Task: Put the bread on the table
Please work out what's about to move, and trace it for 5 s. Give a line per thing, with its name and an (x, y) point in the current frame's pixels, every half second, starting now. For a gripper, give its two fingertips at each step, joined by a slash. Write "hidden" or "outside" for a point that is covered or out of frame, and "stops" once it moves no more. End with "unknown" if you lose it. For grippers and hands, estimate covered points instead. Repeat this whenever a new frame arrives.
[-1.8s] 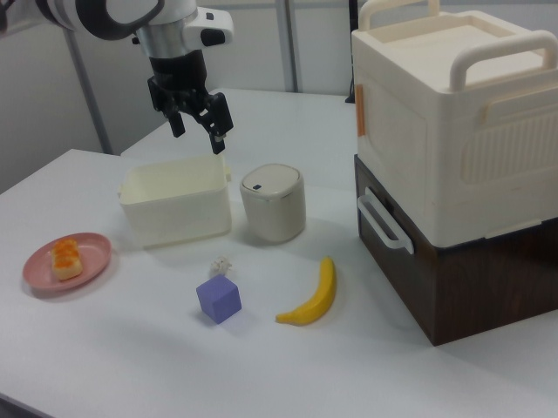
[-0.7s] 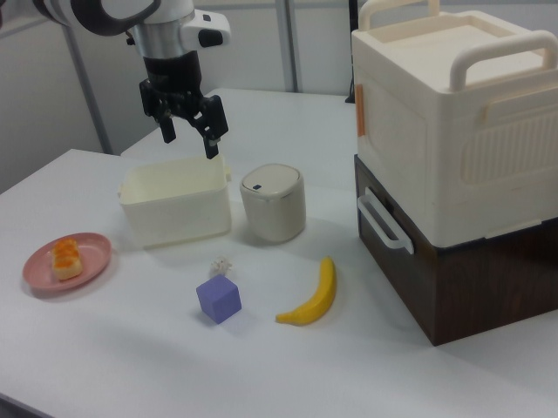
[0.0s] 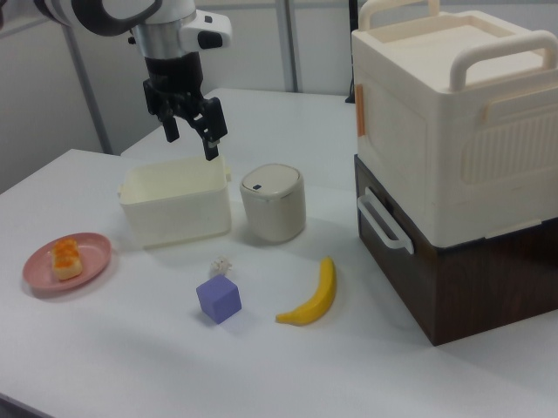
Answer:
gripper: (212, 158)/(176, 142) (215, 158)/(180, 142) (217, 155)/(182, 138) (215, 166)/(175, 157) (180, 159)/(137, 156) (129, 165)/(83, 169) (95, 200)/(53, 213) (78, 220)/(37, 233) (85, 243)/(46, 257) (90, 254)/(53, 268) (79, 270)/(68, 274)

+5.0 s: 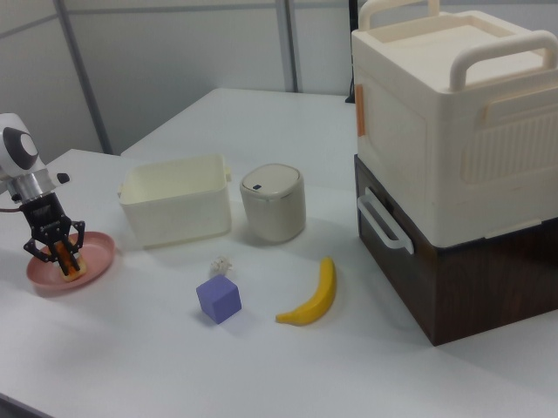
orange-topped bread roll: (70, 259) (77, 246) (83, 233) (90, 220) (109, 238) (128, 260) (144, 279) (157, 297) stops
gripper: (78, 270)/(68, 274) (76, 271)/(71, 273) (79, 252)/(75, 254) (95, 233)/(91, 234) (114, 248)/(110, 250) (128, 271)/(123, 272) (144, 302)/(139, 302) (163, 305)/(139, 308) (191, 272)/(150, 276) (236, 176)/(199, 168) (228, 138)/(191, 126)

